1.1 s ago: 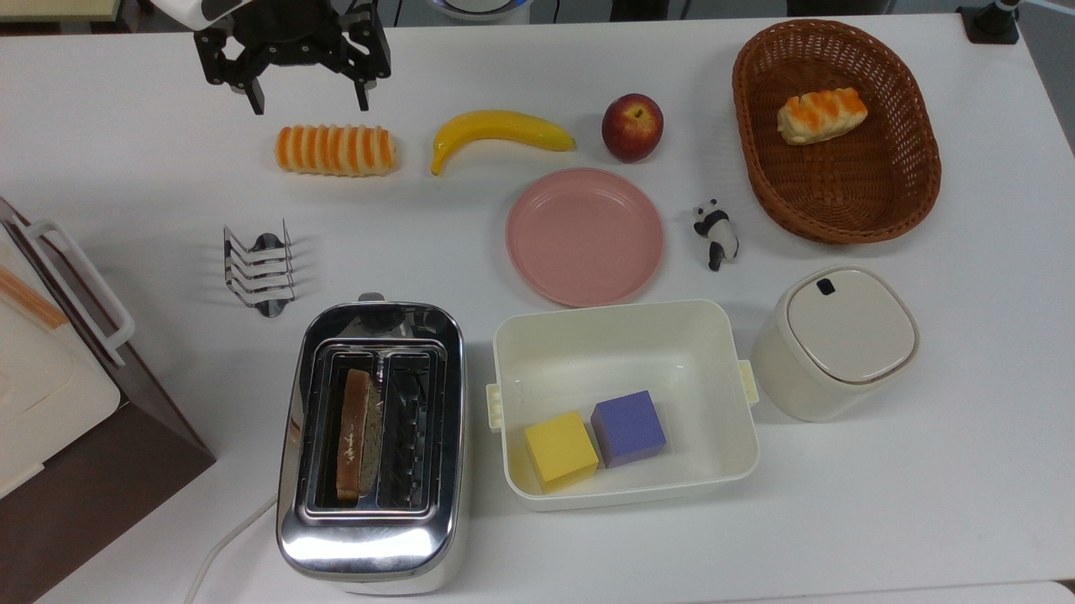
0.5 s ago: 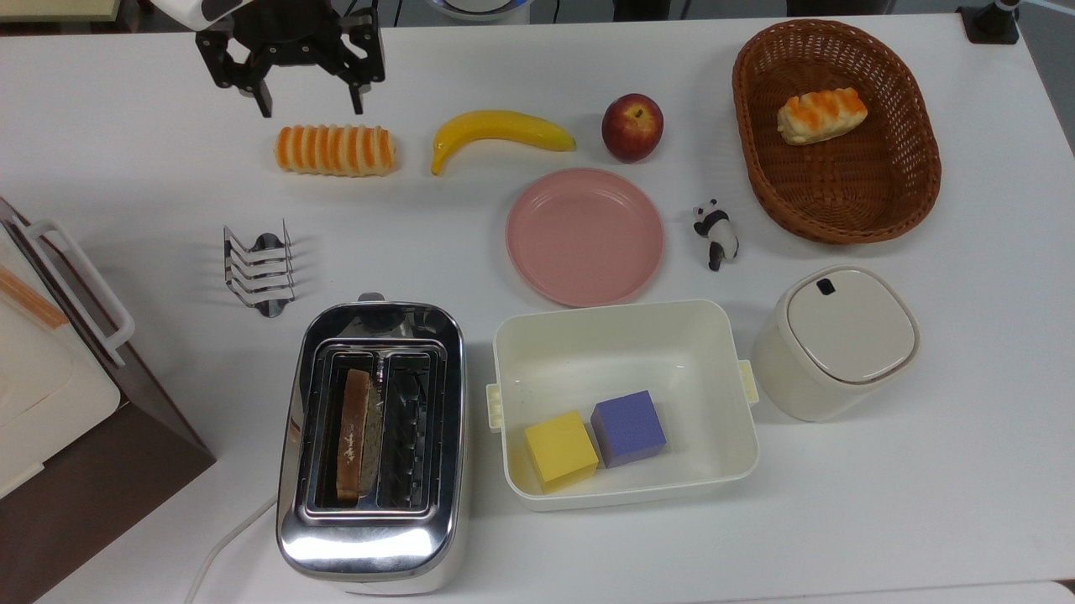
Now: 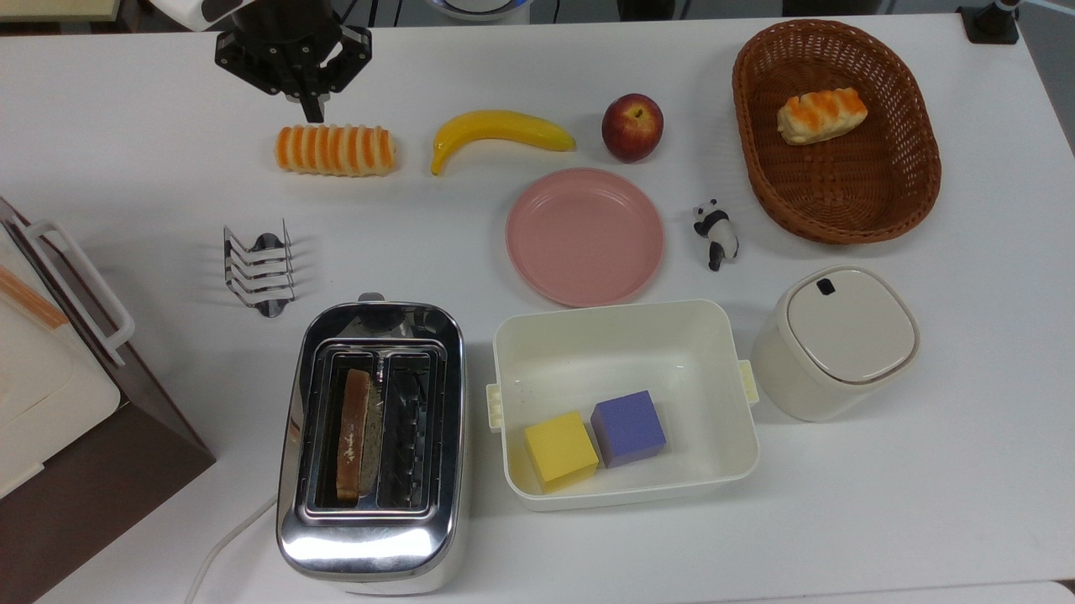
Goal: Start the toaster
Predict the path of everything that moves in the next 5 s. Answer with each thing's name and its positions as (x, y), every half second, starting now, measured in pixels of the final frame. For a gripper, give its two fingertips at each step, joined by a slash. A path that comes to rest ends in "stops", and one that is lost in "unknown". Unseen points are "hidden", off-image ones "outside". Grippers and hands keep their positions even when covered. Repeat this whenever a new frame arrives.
gripper: (315, 117)/(319, 116) (319, 124)/(320, 124) (319, 185)/(320, 185) (330, 246)/(331, 246) (351, 269)/(351, 269) (366, 294)/(367, 294) (377, 301)/(378, 301) (375, 317)/(376, 317) (378, 323)/(379, 323) stops

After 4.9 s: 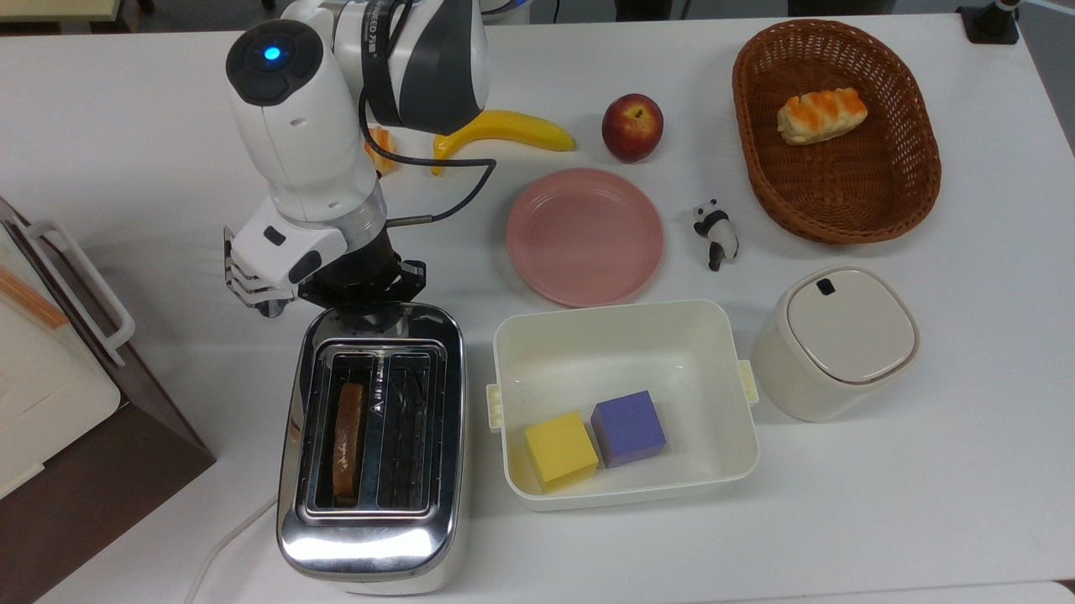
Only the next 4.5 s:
gripper: (382, 328)/(383, 328) (382, 329)/(383, 329) (382, 330)/(383, 330) (381, 330)/(382, 330) (380, 331)/(381, 331) (378, 317)/(379, 317) (376, 263)/(376, 263) (368, 215)/(377, 214) (329, 172)/(384, 168) (299, 150)/(393, 143)

